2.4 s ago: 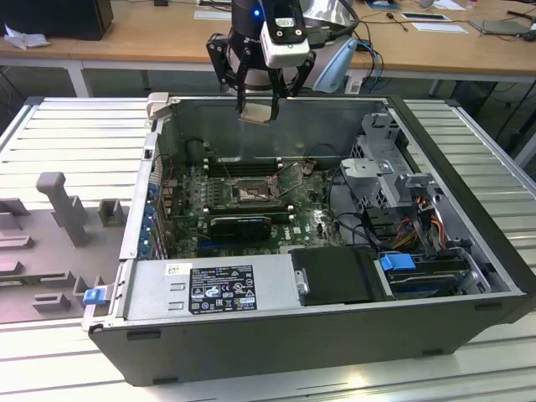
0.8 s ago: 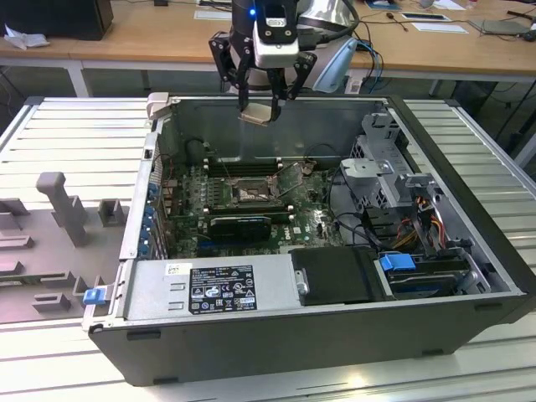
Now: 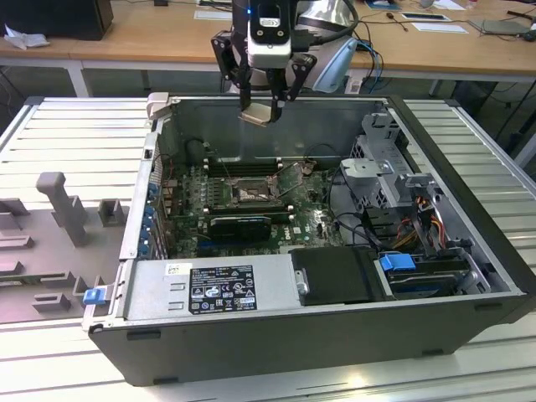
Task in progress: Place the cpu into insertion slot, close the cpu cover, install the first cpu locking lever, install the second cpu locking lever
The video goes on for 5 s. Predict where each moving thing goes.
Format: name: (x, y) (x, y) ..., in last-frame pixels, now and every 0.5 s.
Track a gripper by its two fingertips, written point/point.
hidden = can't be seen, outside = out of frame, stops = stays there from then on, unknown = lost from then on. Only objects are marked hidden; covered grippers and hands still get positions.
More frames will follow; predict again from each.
gripper: (274, 120)/(248, 111) (274, 121)/(249, 110) (274, 122)/(250, 110) (274, 122)/(252, 110) (274, 123)/(253, 110) (274, 124)/(254, 110) (274, 124)/(255, 110) (274, 125)/(256, 110) stops

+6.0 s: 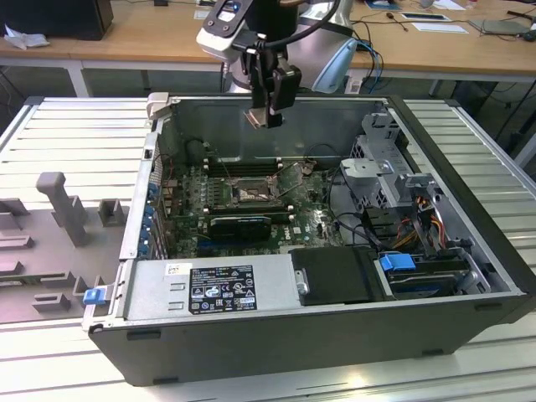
gripper: (273, 127)/(261, 111) (272, 127)/(262, 111) (272, 128)/(263, 111) (272, 128)/(263, 111) (271, 129)/(264, 112) (271, 129)/(265, 112) (270, 130)/(267, 113) (269, 131)/(268, 113) stops

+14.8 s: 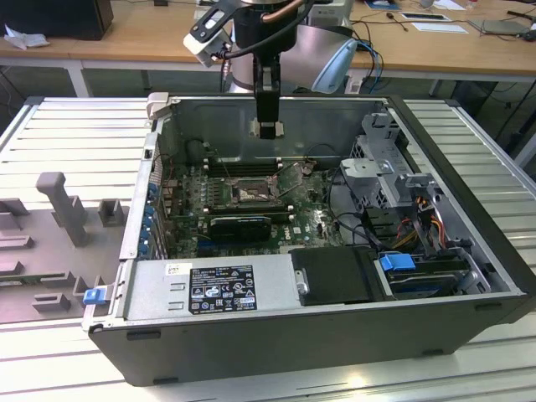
silver CPU chip: (267, 128) (267, 128) (267, 129) (267, 129) (267, 129) (267, 130) (266, 130) (266, 131) (264, 136) (263, 140) (263, 143)
gripper: (268, 139)/(267, 122) (268, 139)/(267, 122) (268, 139)/(267, 122) (269, 139)/(266, 122) (269, 140)/(266, 122) (269, 140)/(266, 123) (269, 140)/(265, 123) (269, 141)/(265, 123) (267, 148)/(263, 130) (266, 153)/(263, 135) (266, 156)/(262, 139)

